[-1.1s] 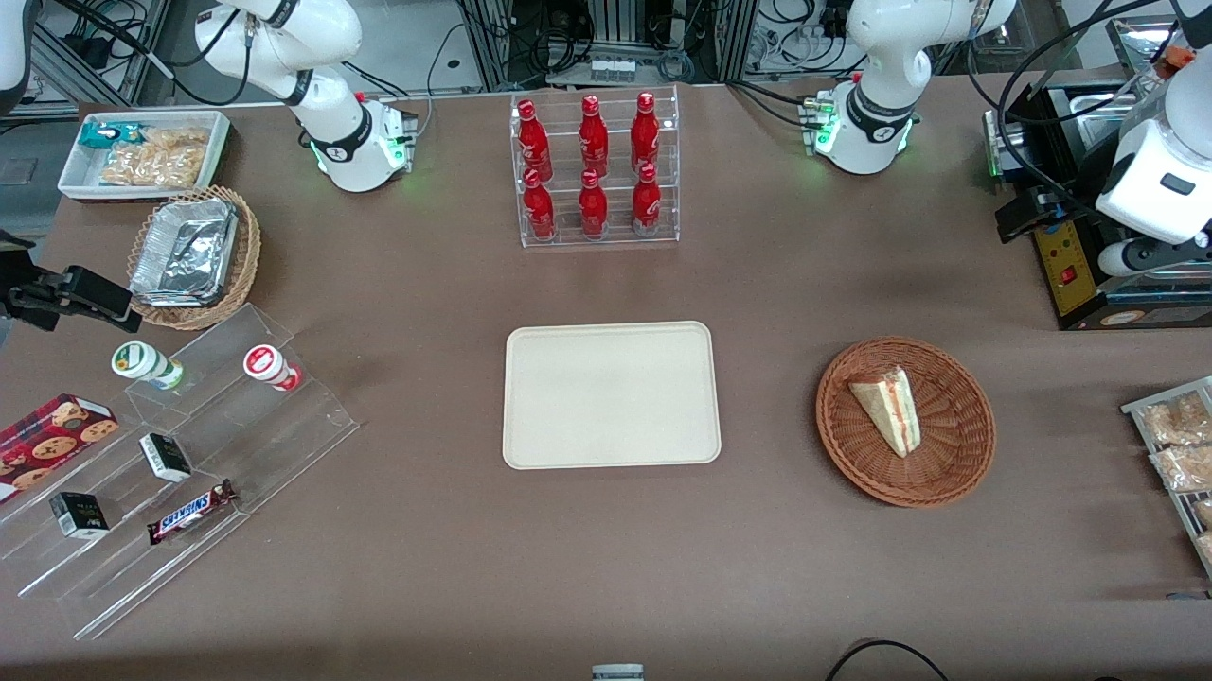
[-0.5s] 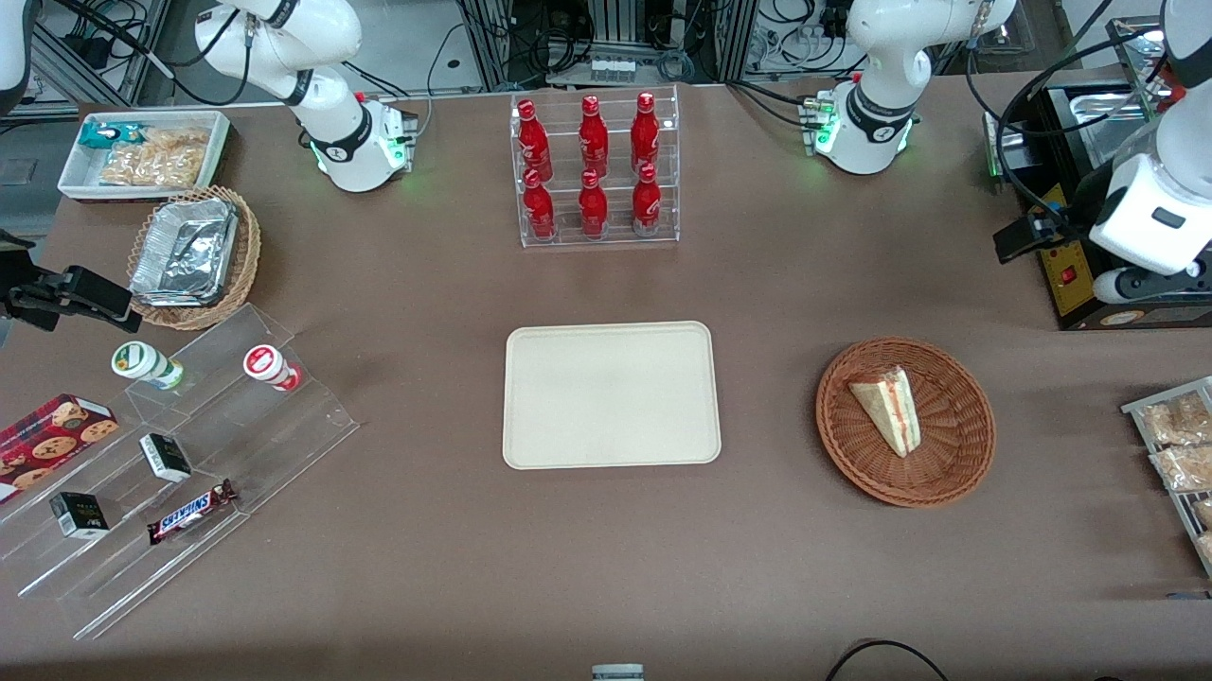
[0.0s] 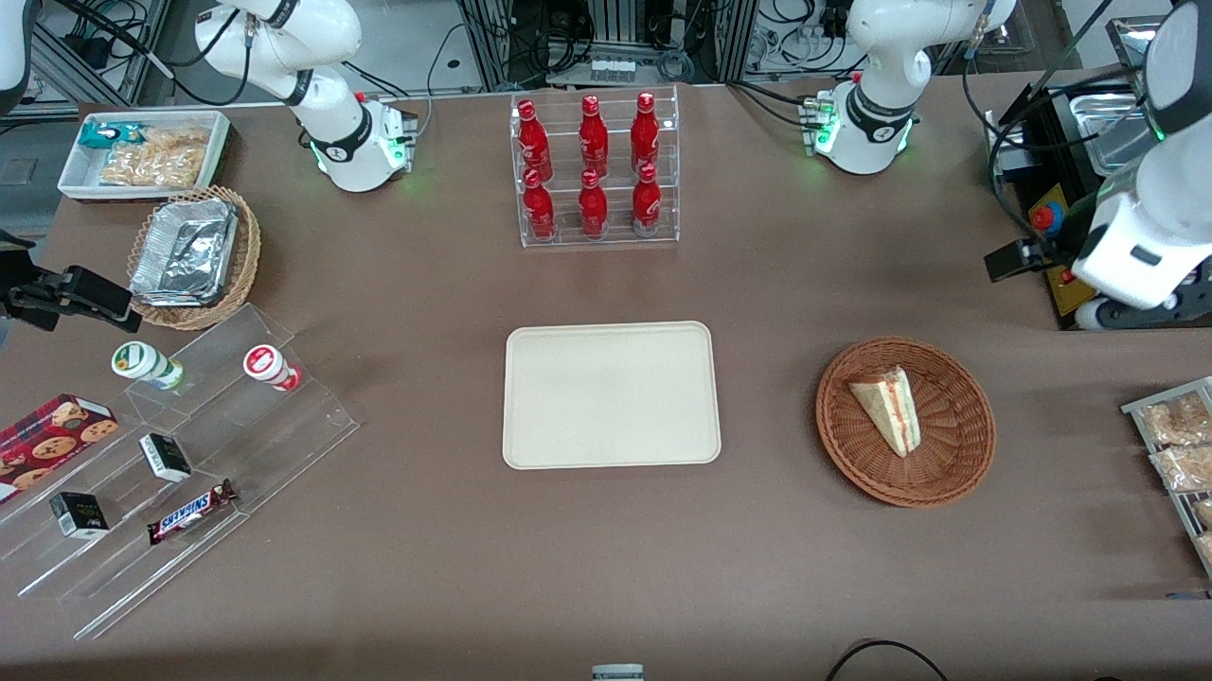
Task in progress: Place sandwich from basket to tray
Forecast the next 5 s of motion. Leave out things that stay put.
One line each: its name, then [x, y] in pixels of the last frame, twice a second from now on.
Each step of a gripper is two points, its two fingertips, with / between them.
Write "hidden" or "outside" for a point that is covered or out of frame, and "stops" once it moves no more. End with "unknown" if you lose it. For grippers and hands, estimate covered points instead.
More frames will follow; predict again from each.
wedge sandwich: [888, 409] [888, 409] [888, 409] [888, 409] [888, 409] [881, 413] [846, 417] [810, 421] [738, 408] hidden hidden
gripper: [994, 275]/[1070, 258] [928, 393]/[986, 377] [903, 422]/[950, 395] [877, 427]/[920, 398] [863, 422]/[901, 396] [873, 415]/[889, 404] [858, 423]/[865, 419] [820, 421]/[829, 417] [729, 400]/[742, 397] [651, 371]/[661, 370] [621, 374]/[632, 373]

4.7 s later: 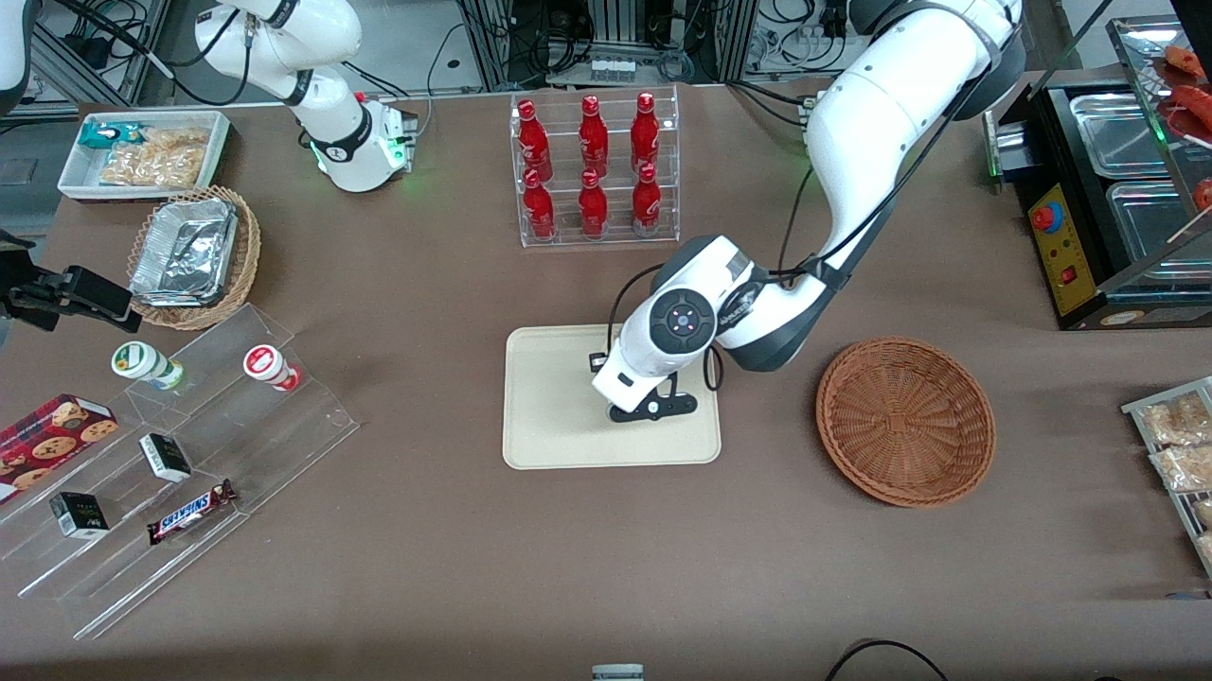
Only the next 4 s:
gripper: [618, 368]/[628, 367] [619, 374]/[630, 373] [598, 383]/[631, 379] [603, 416]/[656, 406] [750, 406]/[813, 389] [948, 326]/[1016, 303] [980, 282]/[1053, 262] [980, 254]/[1055, 233] [980, 253]/[1054, 232]

